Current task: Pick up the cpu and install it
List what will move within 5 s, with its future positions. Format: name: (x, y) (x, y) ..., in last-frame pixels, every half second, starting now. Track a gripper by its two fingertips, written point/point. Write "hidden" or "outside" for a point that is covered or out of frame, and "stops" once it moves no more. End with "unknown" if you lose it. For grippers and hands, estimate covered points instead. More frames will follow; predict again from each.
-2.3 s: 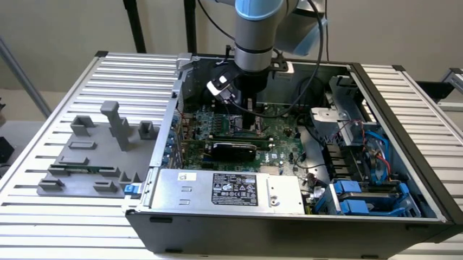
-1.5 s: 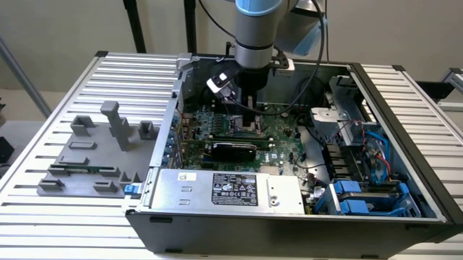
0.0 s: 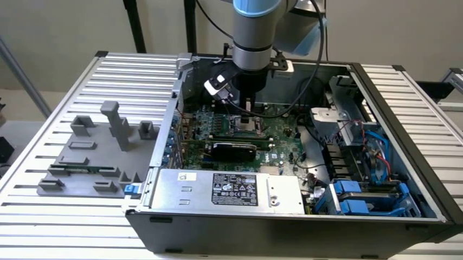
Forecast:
gripper: (245, 122)/(245, 122) (244, 122)/(244, 122) (244, 122)/(244, 122) (244, 122)/(244, 122) (247, 122)/(247, 122) (255, 120)/(255, 120) (263, 114)/(263, 114) (272, 108)/(272, 108) (282, 106)/(282, 106) (285, 108)/(285, 107) (285, 110)/(285, 110)

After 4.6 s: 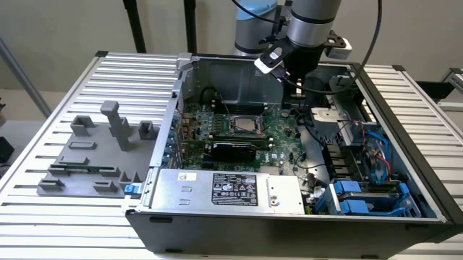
metal CPU socket load plate: (262, 118) (262, 118) (262, 118) (262, 118) (262, 118) (261, 117) (259, 117) (256, 117) (251, 121) (245, 125) (245, 125)
gripper: (285, 108)/(285, 108) (285, 111)/(285, 111) (284, 114)/(284, 113) (282, 114)/(282, 114) (278, 114)/(278, 114) (273, 114)/(273, 114) (268, 113)/(268, 113) (263, 113)/(263, 113) (258, 113)/(258, 112) (253, 113)/(253, 112) (247, 113)/(247, 113)

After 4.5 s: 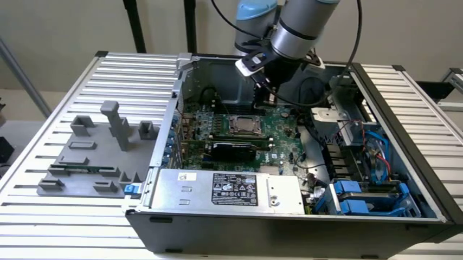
gripper: (253, 113)/(253, 112) (247, 113)/(247, 113) (240, 115)/(240, 115) (231, 116)/(231, 116) (222, 118)/(222, 118) (218, 118)/(218, 118) (218, 118)/(218, 118) (218, 118)/(218, 118) (217, 118)/(217, 118) stops

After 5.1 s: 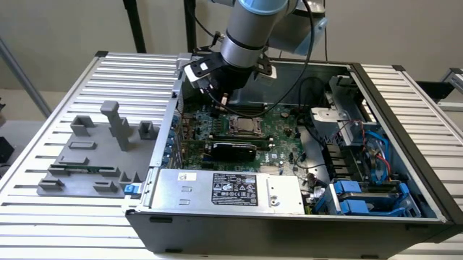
gripper: (215, 117)/(215, 116) (215, 116)/(215, 116) (216, 115)/(216, 115) (217, 114)/(217, 114) (218, 113)/(218, 113) (218, 112)/(219, 112) (218, 112)/(219, 112) (217, 111)/(217, 111) (216, 109)/(216, 109) (214, 108)/(215, 107) (214, 105)/(214, 105)

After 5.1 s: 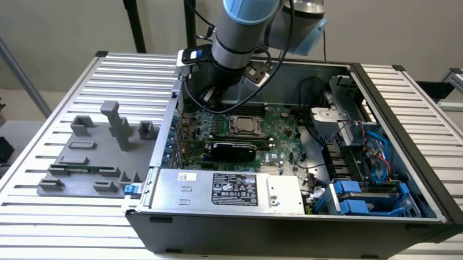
gripper: (214, 105)/(214, 104) (214, 103)/(214, 103) (214, 103)/(214, 103) (214, 102)/(214, 102) (214, 102)/(214, 102) (214, 102)/(214, 102) (214, 101)/(215, 101) (215, 100)/(215, 100) (216, 99)/(216, 99) (217, 98)/(217, 98) (219, 96)/(219, 96)

